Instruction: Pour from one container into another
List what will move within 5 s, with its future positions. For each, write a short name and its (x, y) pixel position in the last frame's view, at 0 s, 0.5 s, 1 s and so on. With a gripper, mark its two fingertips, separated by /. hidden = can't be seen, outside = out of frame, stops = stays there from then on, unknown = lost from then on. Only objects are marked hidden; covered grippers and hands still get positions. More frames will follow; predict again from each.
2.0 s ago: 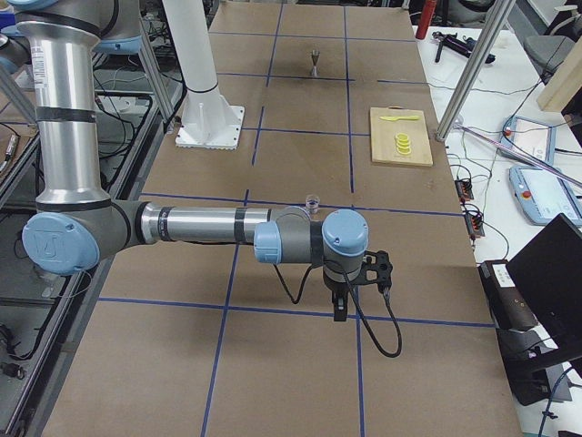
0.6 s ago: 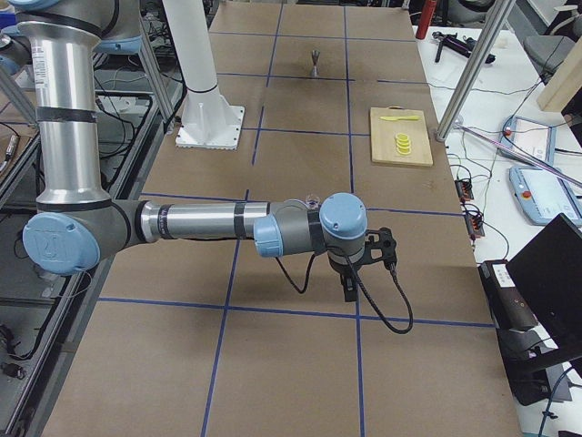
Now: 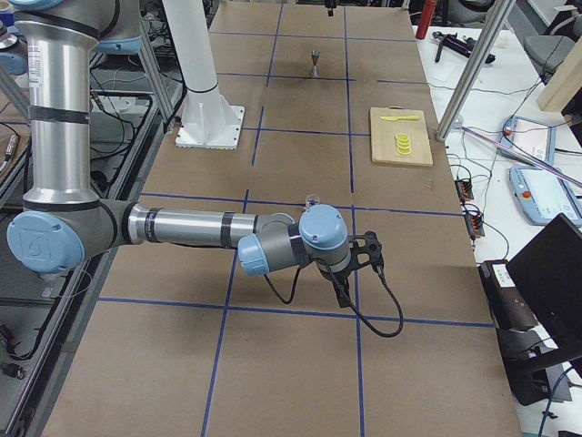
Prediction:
robot's left gripper: (332, 12)/(329, 19) (312, 27)/(310, 35) (297, 42)/(296, 51) (289, 56)/(289, 65) (294, 56)/(295, 66) (298, 60)/(299, 70) (300, 63)/(301, 73) (304, 62)/(306, 73) (309, 60)/(311, 71) (312, 61)/(314, 71) (314, 65)/(317, 75)
robot's right gripper: (338, 266)/(345, 299) (340, 254)/(345, 286) (319, 213)/(320, 243) (303, 182)/(300, 210) (301, 165)/(298, 189) (298, 166)/(296, 188) (292, 172)/(290, 193) (288, 175)/(286, 196) (286, 179)/(284, 199) (285, 180)/(284, 201) (283, 185)/(282, 205)

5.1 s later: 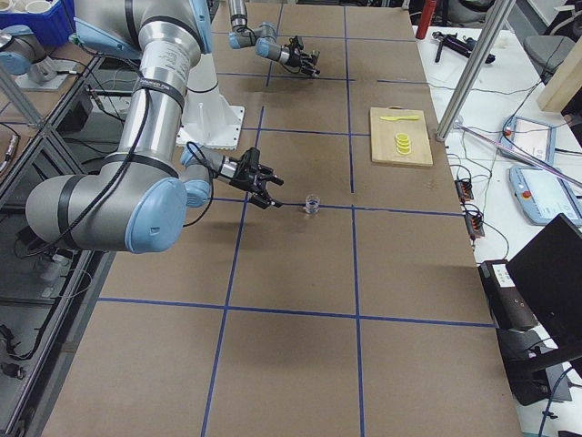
steel jigger: (315, 64) (315, 64) (315, 62) (315, 58) (316, 54) (317, 53) stops
robot's left gripper: (315, 65)/(317, 75) (317, 65)/(319, 72) (318, 64)/(319, 70) (319, 63)/(320, 65) (320, 59)/(320, 61) stops
robot's right gripper: (283, 185)/(282, 205) (283, 184)/(281, 204) (282, 184)/(281, 204) (281, 185)/(280, 205) (281, 187)/(280, 207) (283, 189)/(282, 209) (296, 194)/(294, 213) (306, 198)/(304, 216) (311, 197)/(308, 214) (314, 199)/(311, 216) (316, 199)/(313, 216)

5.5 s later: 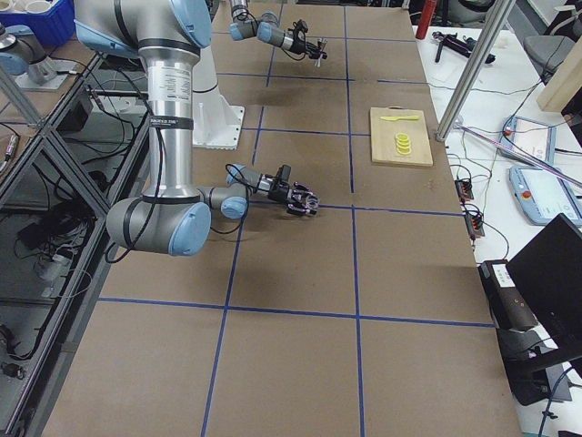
small clear glass cup: (312, 204) (315, 193) (318, 181) (321, 166) (326, 153) (328, 141) (329, 130) (329, 122) (329, 115) (329, 111) (330, 110)
steel jigger: (320, 52) (320, 53) (320, 58) (319, 71) (318, 80) (317, 89) (316, 98) (316, 104) (316, 109) stops
robot's left gripper: (324, 58)/(325, 60) (324, 58)/(325, 60) (325, 61)/(326, 63) (324, 78)/(324, 80) (324, 88)/(323, 90) (322, 94)/(320, 97) (320, 106)/(318, 109) (321, 114)/(318, 117) (323, 119)/(321, 122) (324, 123)/(322, 126) (323, 125)/(320, 128)
robot's right gripper: (318, 200)/(316, 213) (321, 194)/(321, 203) (323, 178)/(324, 187) (324, 165)/(327, 173) (329, 152)/(334, 159) (330, 142)/(337, 148) (330, 132)/(337, 137) (332, 118)/(339, 122) (332, 116)/(339, 119) (329, 115)/(336, 117) (329, 112)/(336, 115)

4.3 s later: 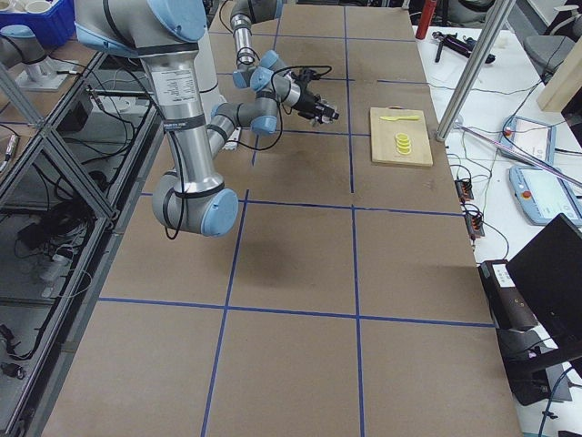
robot's right gripper: (330, 115)/(337, 118) (329, 114)/(336, 116) (329, 111)/(336, 113) (330, 111)/(338, 111) (331, 110)/(339, 110) (330, 111)/(338, 110) (329, 110)/(337, 108) (329, 111)/(337, 107) (328, 110)/(336, 105) stops

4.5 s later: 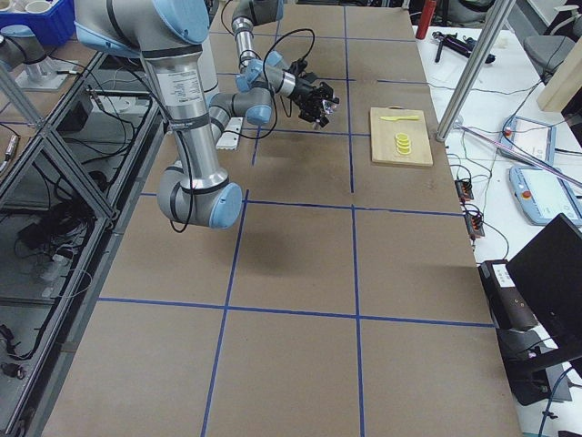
small clear glass cup: (331, 105) (331, 103) (332, 102) (332, 102) (332, 101) (333, 99) (337, 99) (341, 113) (337, 146) (331, 173) (331, 179)
steel jigger: (317, 114) (317, 114) (317, 114) (318, 114) (318, 114) (319, 113) (321, 110) (324, 101) (328, 87) (334, 70) (334, 56)
robot's left gripper: (326, 125)/(323, 128) (326, 125)/(323, 128) (326, 125)/(323, 128) (326, 125)/(323, 128) (326, 125)/(323, 128) (326, 124)/(324, 126) (329, 120)/(326, 122) (331, 112)/(328, 114) (332, 95)/(330, 97) (340, 77)/(338, 79) (342, 58)/(342, 60)
robot's right gripper: (330, 109)/(338, 103) (332, 109)/(339, 103) (332, 106)/(340, 99) (333, 106)/(340, 98) (333, 104)/(340, 98) (334, 103)/(341, 99) (340, 101)/(346, 100) (346, 114)/(351, 116) (342, 147)/(345, 152) (338, 175)/(338, 183) (336, 180)/(335, 189)

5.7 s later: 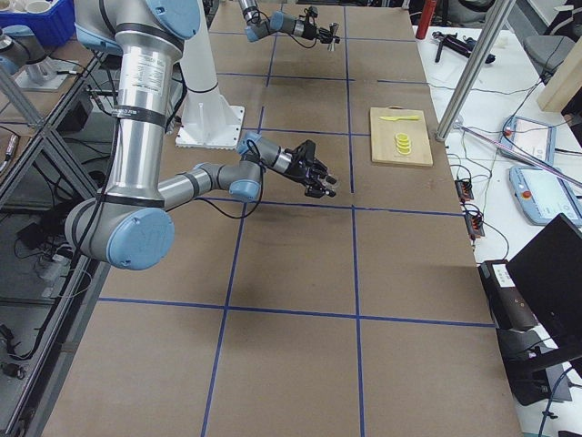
small clear glass cup: (330, 185) (327, 182) (323, 180) (320, 178) (319, 177) (317, 177) (316, 176) stops
steel jigger: (333, 37) (327, 45) (321, 53) (318, 58) (317, 60) stops
robot's left gripper: (337, 42)/(337, 44) (327, 52)/(328, 53) (324, 57)/(325, 59) (322, 62)/(323, 64) (321, 65)/(321, 67) (321, 66)/(321, 68) (320, 66)/(321, 69) (320, 65)/(321, 70) (316, 64)/(317, 74) (314, 64)/(314, 74) (310, 65)/(310, 75)
robot's right gripper: (336, 184)/(335, 196) (329, 180)/(328, 191) (326, 177)/(325, 188) (325, 177)/(324, 188) (323, 176)/(322, 187) stops

